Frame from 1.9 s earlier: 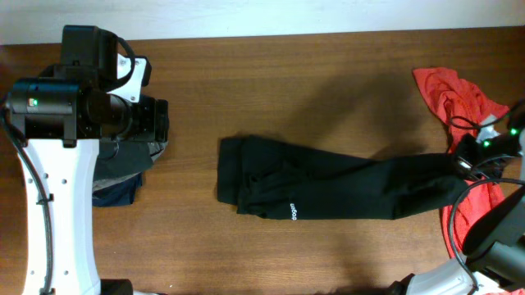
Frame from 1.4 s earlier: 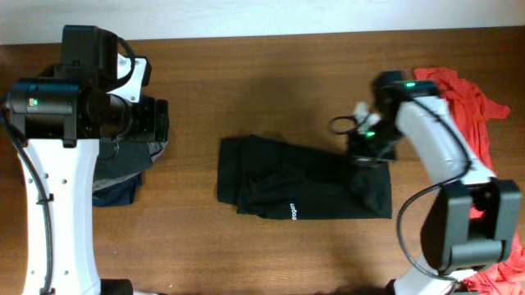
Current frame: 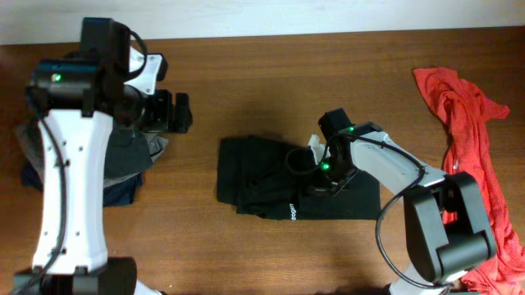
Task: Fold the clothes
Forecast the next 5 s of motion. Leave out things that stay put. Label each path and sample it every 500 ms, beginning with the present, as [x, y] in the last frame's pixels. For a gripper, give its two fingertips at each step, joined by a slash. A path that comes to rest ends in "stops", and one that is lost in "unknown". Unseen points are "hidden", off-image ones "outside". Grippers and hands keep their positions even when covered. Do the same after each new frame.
black garment with white lettering: [297, 181] [297, 181] [300, 181] [309, 184] [249, 157] [264, 170] [280, 182] [280, 182] [278, 180] [287, 182] [296, 185]
robot's left gripper: [148, 122]/[192, 121] [193, 163]/[225, 156] [235, 176]/[264, 175] [245, 182]/[245, 182] [216, 128]/[216, 128] [275, 161]/[275, 161] [294, 179]/[301, 185] [273, 180]/[284, 190] [213, 133]/[239, 142] [227, 154]/[253, 162] [263, 170]/[269, 172]
robot's right gripper: [308, 195]/[308, 195] [358, 160]/[380, 162] [365, 162]/[387, 164] [368, 167]/[388, 169] [369, 169]/[390, 170] [369, 169]/[390, 170] [369, 169]/[390, 170] [360, 159]/[385, 161] [298, 172]/[318, 167] [336, 186]/[347, 185] [350, 183]/[369, 183]

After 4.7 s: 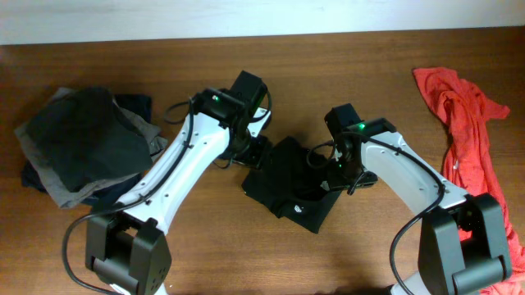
black garment with white lettering: [294, 184] [297, 186] [300, 187] [301, 186] [301, 186] [301, 186] [301, 186] [305, 189] [313, 195] [201, 143] [116, 133]
robot's left gripper: [239, 156]/[264, 164] [276, 192]/[279, 193] [278, 203]/[284, 206] [233, 120]/[259, 132] [215, 115]/[252, 131] [201, 111]/[245, 126] [223, 124]/[254, 128] [262, 162]/[283, 159] [289, 188]/[289, 188] [211, 142]/[213, 142] [62, 134]/[67, 132]
robot's right gripper: [336, 187]/[355, 184] [354, 177]/[376, 178] [345, 170]/[372, 171] [380, 166]/[430, 162] [380, 184]/[429, 181] stops

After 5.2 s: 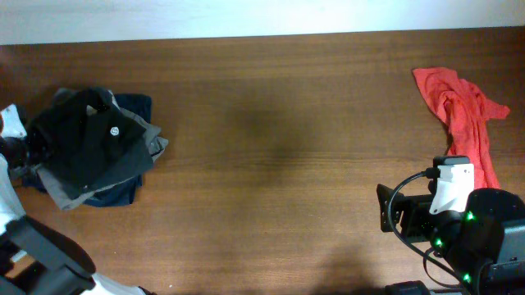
robot's left gripper: [49, 158]/[64, 147] [21, 186]/[50, 153] outside/[27, 133] [9, 164]/[41, 129] [18, 157]/[49, 124] [120, 114]/[162, 112] [88, 116]/[128, 112] [74, 127]/[79, 125] [90, 143]/[90, 143] [83, 123]/[109, 114] [95, 129]/[147, 127]

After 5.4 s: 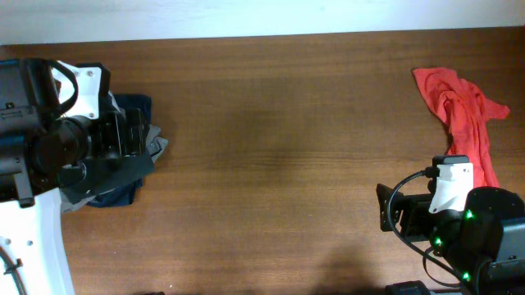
robot's left gripper: [95, 127]/[147, 126] [95, 128]/[147, 126] [95, 128]/[147, 126] [95, 128]/[147, 126] [95, 128]/[147, 126] [95, 127]/[147, 126] [113, 97]/[170, 109] [152, 167]/[198, 180] [161, 185]/[203, 196] stops
robot's right gripper: [379, 185]/[429, 182] [388, 215]/[437, 218] [391, 184]/[439, 189] [378, 188]/[421, 193] stops

